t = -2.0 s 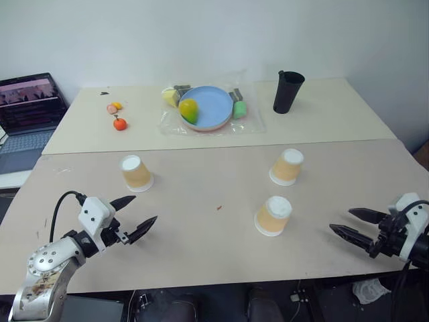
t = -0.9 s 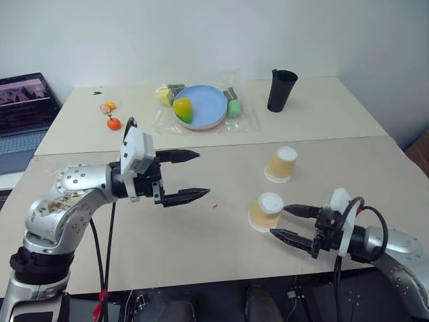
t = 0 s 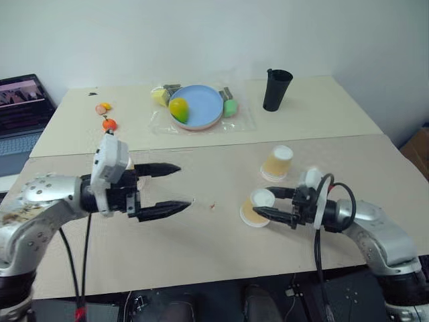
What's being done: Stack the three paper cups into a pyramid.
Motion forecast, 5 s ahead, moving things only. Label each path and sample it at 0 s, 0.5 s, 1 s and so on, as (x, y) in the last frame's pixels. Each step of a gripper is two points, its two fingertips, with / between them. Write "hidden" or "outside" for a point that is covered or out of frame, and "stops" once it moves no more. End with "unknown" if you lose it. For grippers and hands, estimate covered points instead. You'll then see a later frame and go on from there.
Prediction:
tan and white paper cup: (257, 207) (210, 192) (186, 193) stops
tan and white paper cup: (277, 163) (276, 163) (269, 161) (271, 161) (270, 162) (269, 162) (268, 161) (267, 158) (265, 161) (254, 175) (227, 190)
tan and white paper cup: (129, 174) (125, 175) (117, 176) stops
left gripper: (181, 168)/(192, 203) (176, 182)/(184, 220) (154, 185)/(168, 219) (150, 184)/(164, 216) (162, 180)/(173, 213) (165, 179)/(174, 213) (165, 179)/(173, 212) (165, 174)/(176, 209) (157, 177)/(169, 209) (141, 194)/(154, 221) (139, 195)/(153, 224)
right gripper: (261, 190)/(253, 209) (214, 172)/(206, 194) (188, 172)/(181, 195) (195, 167)/(189, 189) (260, 137)/(247, 157) (297, 147)/(278, 162) (284, 154)/(267, 168) (280, 146)/(263, 159) (274, 149)/(258, 161) (260, 162)/(250, 175) (231, 174)/(224, 193)

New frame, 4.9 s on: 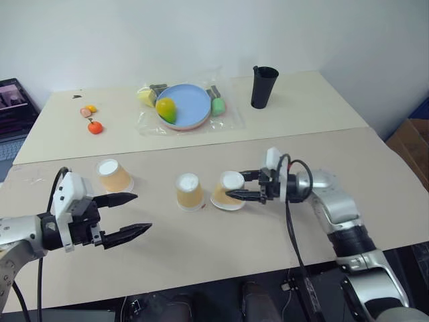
tan and white paper cup: (229, 191) (222, 187) (217, 191) (216, 190) (215, 193) (216, 193) stops
tan and white paper cup: (115, 178) (115, 178) (115, 178) (116, 177) (115, 178) (117, 177) (122, 175) (120, 175) (123, 170) (125, 166) (190, 149)
left gripper: (138, 196)/(152, 224) (141, 193)/(156, 222) (143, 191)/(158, 221) (145, 189)/(160, 218) (138, 188)/(155, 213) (88, 194)/(114, 206) (69, 185)/(100, 193) (92, 171)/(119, 180) (103, 164)/(128, 170) (114, 156)/(136, 161) (186, 137)/(202, 154)
right gripper: (233, 174)/(225, 193) (226, 172)/(219, 190) (221, 176)/(213, 194) (223, 173)/(215, 196) (242, 175)/(237, 196) (262, 178)/(257, 202) (260, 177)/(254, 200) (263, 175)/(256, 199) (266, 173)/(258, 196) (269, 170)/(260, 193) (273, 172)/(263, 195)

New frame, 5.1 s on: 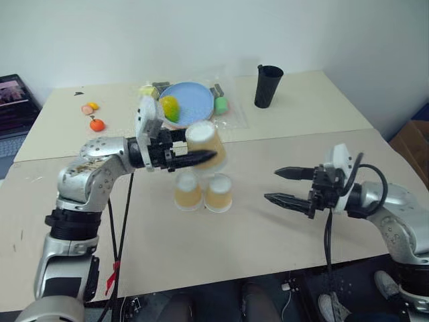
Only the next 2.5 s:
tan and white paper cup: (206, 146) (209, 152) (210, 164) (206, 165) stops
left gripper: (203, 134)/(218, 153) (206, 137)/(219, 158) (210, 148)/(219, 168) (206, 150)/(216, 171) (200, 123)/(214, 147) (187, 100)/(205, 123)

